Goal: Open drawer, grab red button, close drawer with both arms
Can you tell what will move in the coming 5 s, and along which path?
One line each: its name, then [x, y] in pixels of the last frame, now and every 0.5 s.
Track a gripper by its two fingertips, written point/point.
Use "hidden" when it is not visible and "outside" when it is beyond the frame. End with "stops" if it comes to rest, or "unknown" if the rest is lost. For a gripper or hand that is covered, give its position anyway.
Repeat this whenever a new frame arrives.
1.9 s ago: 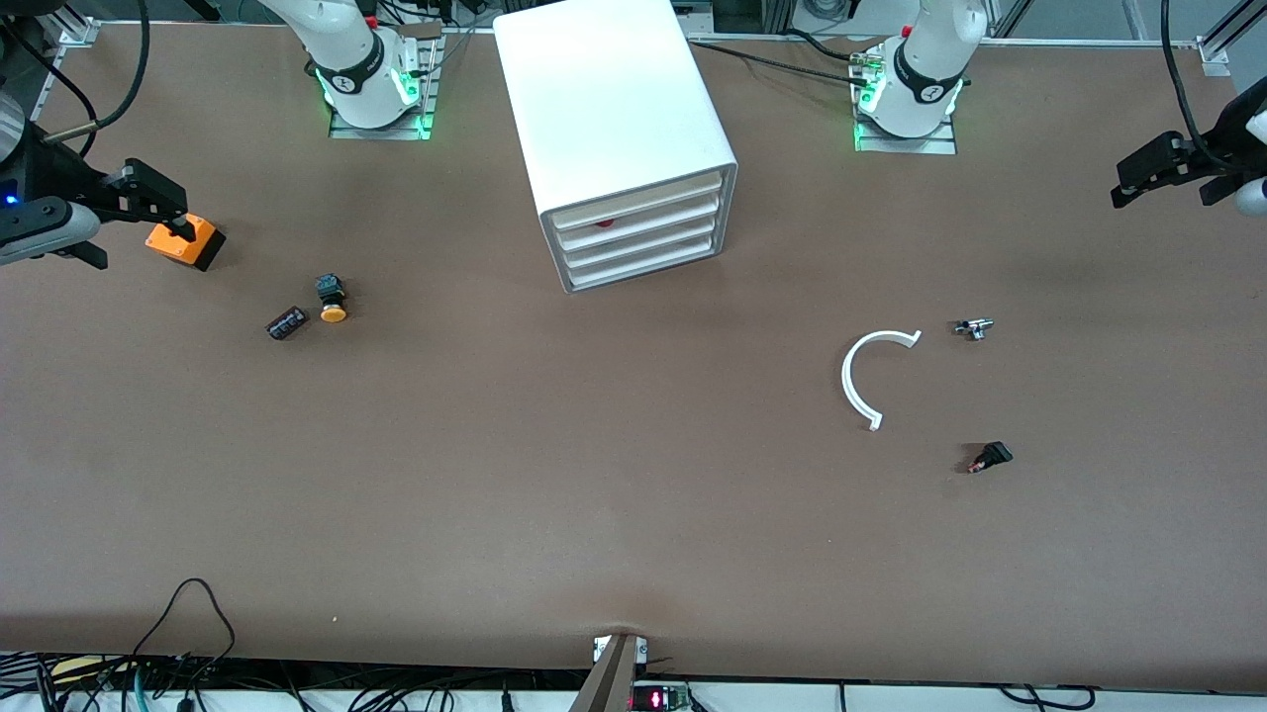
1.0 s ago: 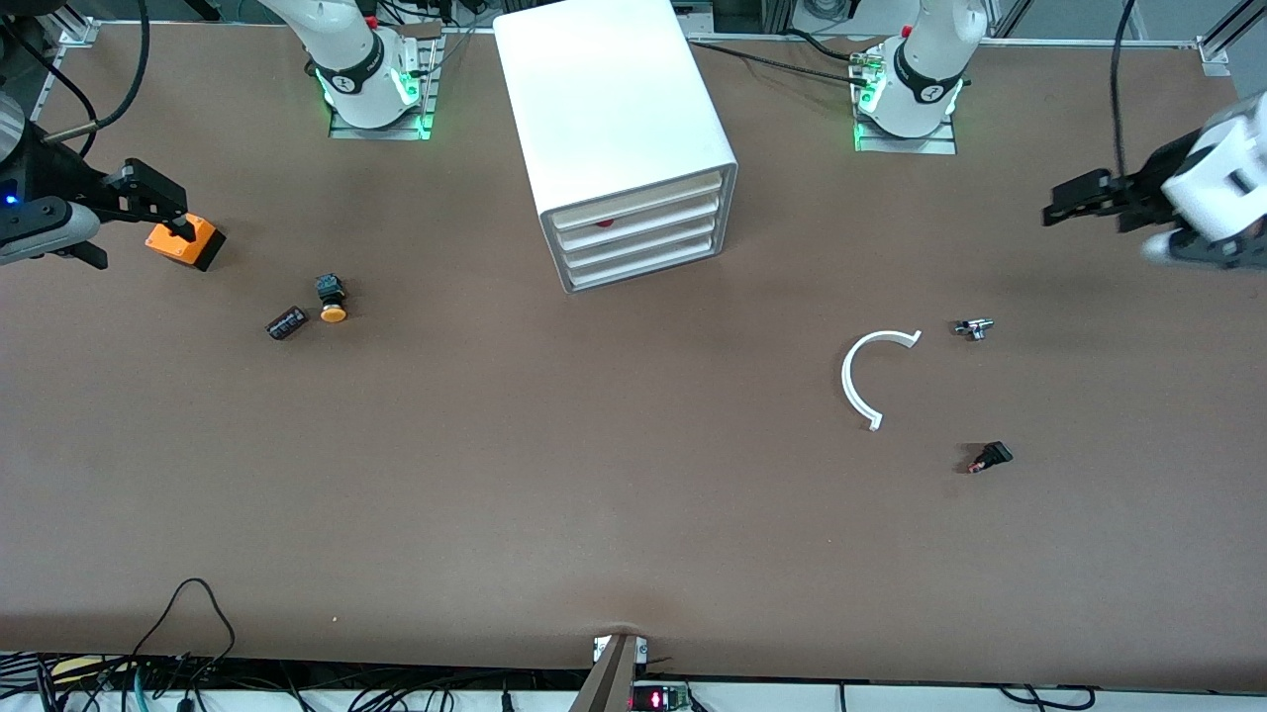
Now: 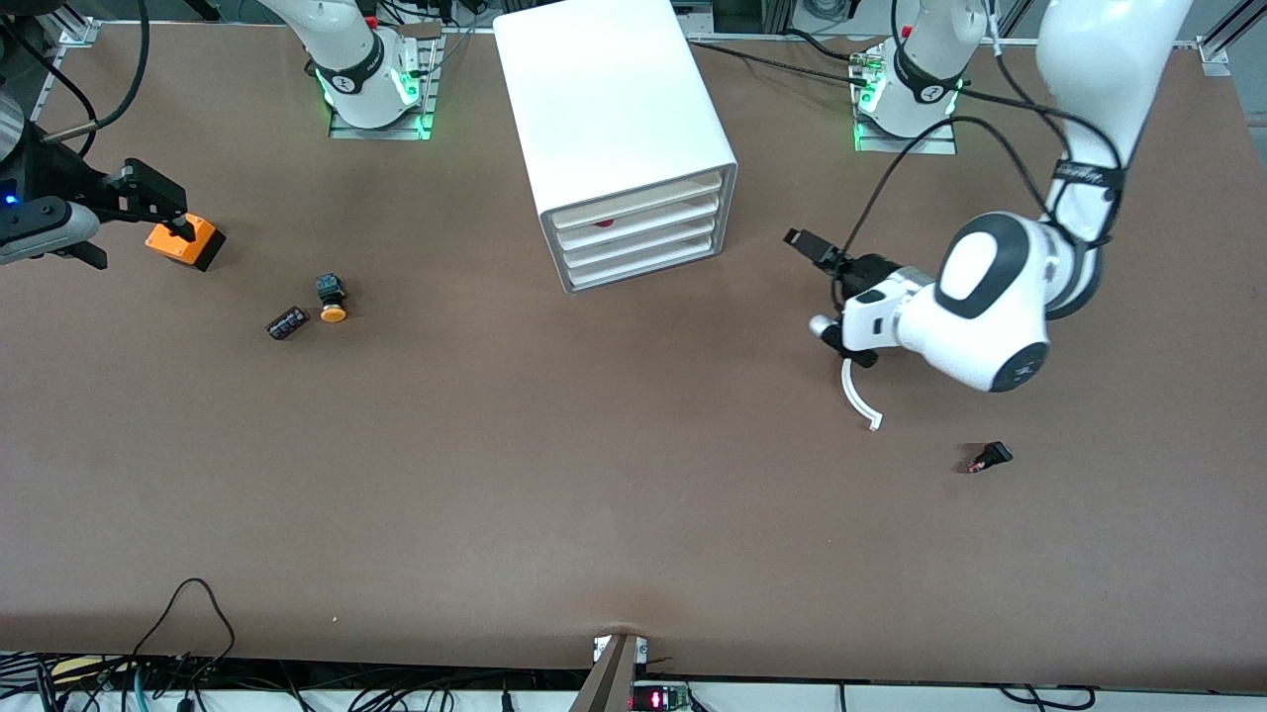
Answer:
white drawer: [622, 144] [622, 144] [622, 144] [622, 144] [622, 144] [627, 164] [642, 210] [645, 223] stops
red push button: [608, 208] [608, 208] [608, 208] [608, 208] [608, 208] [612, 221] [632, 256] [633, 269] [633, 269] [633, 269] hidden
robot's left gripper: [791, 236]/[825, 261] [718, 237]/[738, 257] [675, 227]/[687, 248] [639, 212]/[650, 232] [639, 217]/[643, 225] [645, 234]/[648, 238] [669, 279]/[671, 283] [690, 308]/[700, 319] [818, 331]/[844, 355] [867, 338]/[906, 364] [848, 333]/[890, 358]
robot's right gripper: [108, 261]/[188, 237] [108, 261]/[188, 237] [108, 261]/[188, 237] [108, 261]/[188, 237] [108, 261]/[188, 237] [116, 271]/[195, 247] [153, 305]/[225, 282] [215, 321]/[282, 293] [357, 291]/[424, 267] [509, 286]/[572, 282] [599, 276]/[656, 288]

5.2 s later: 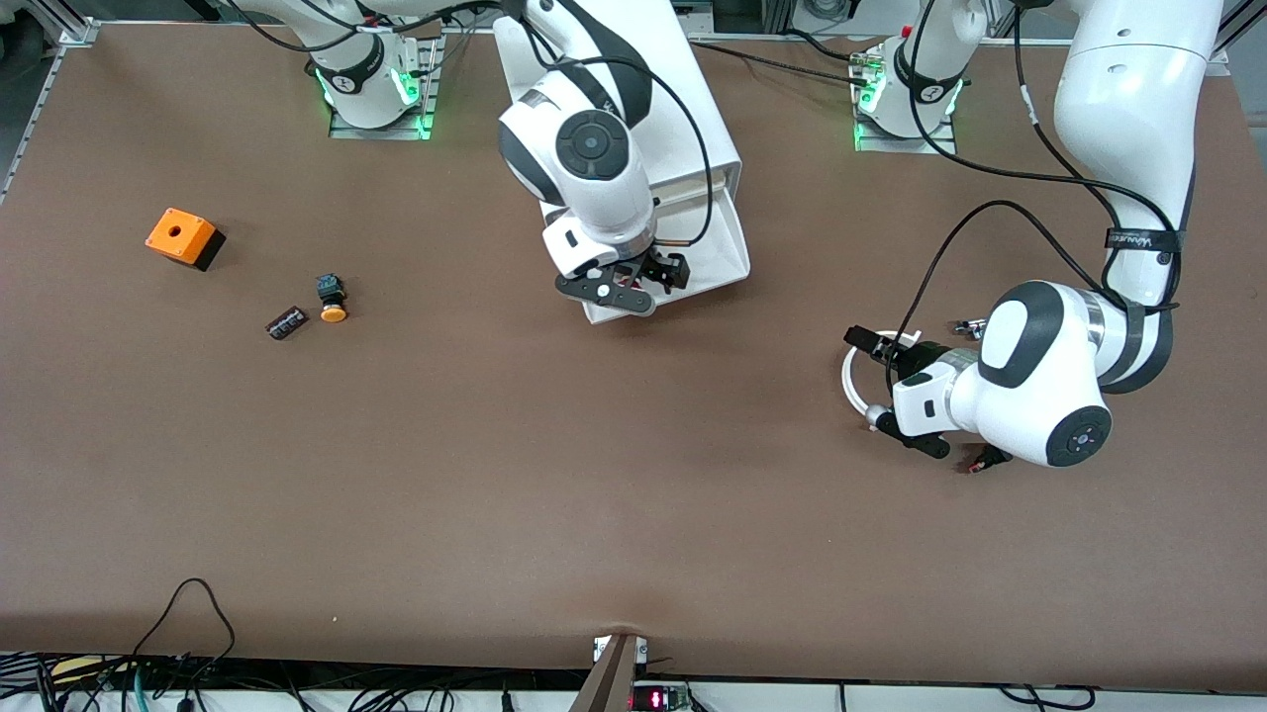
white drawer: [645, 223] [645, 223] [645, 223] [645, 223] [645, 223] [645, 223] [644, 216] [633, 187] [623, 159] [622, 144] [622, 144]
red push button: hidden hidden hidden [557, 278] [389, 314] [231, 353] [184, 363] [209, 343] [226, 338] stops
robot's left gripper: [848, 334]/[891, 358] [848, 336]/[892, 359] [855, 355]/[910, 355] [816, 382]/[870, 361] [726, 387]/[779, 362] [675, 348]/[725, 323] [652, 311]/[703, 292] [639, 277]/[690, 262] [632, 251]/[685, 240] [630, 243]/[682, 233] [657, 281]/[710, 266]
robot's right gripper: [610, 273]/[666, 287] [622, 272]/[660, 283] [624, 278]/[643, 283] [558, 284]/[581, 287] [383, 319]/[407, 315] [226, 367]/[247, 356] [182, 377]/[200, 365] [211, 353]/[227, 343] [188, 365]/[230, 340] [155, 357]/[215, 329] [124, 298]/[196, 268]

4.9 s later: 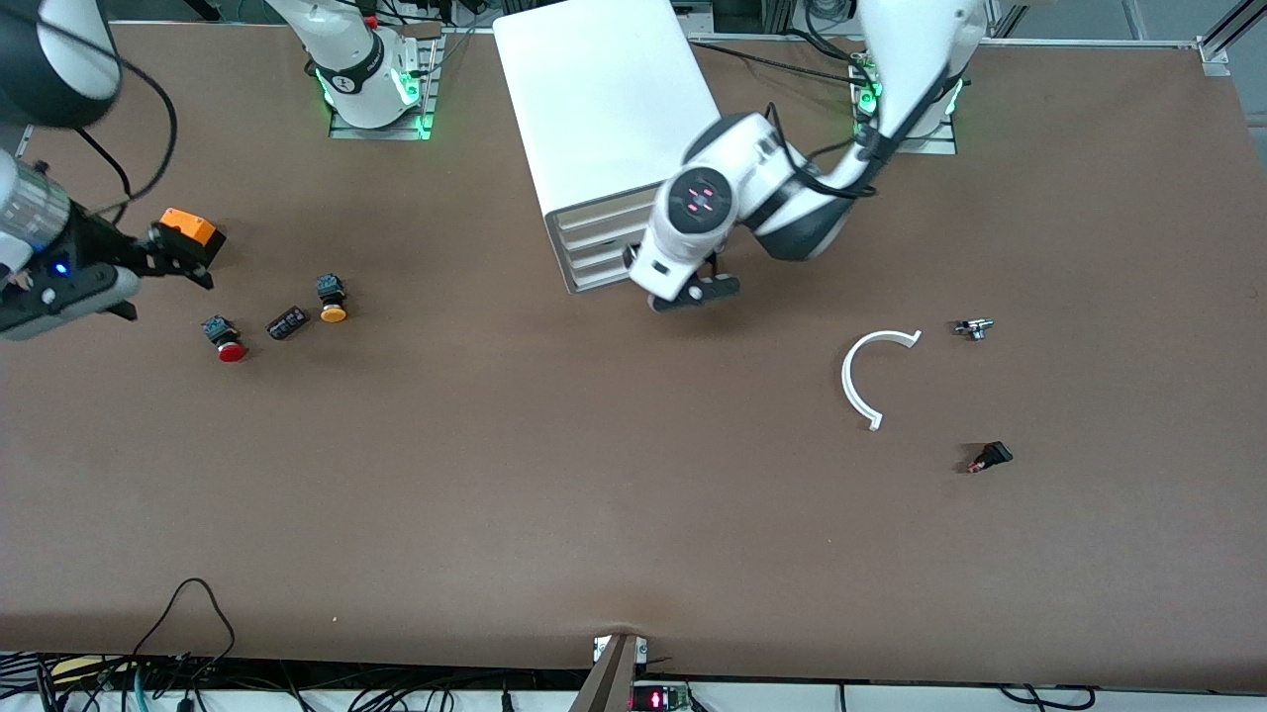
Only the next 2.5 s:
robot's left gripper: [643, 260]/[696, 247] [702, 331]/[758, 314] [800, 344]/[863, 336] [950, 307]/[1019, 311] [1048, 255]/[1125, 258] [1098, 216]/[1178, 218]
robot's right gripper: [136, 312]/[206, 284] [98, 266]/[175, 236] [103, 270]/[180, 239] [97, 277]/[175, 246] stops

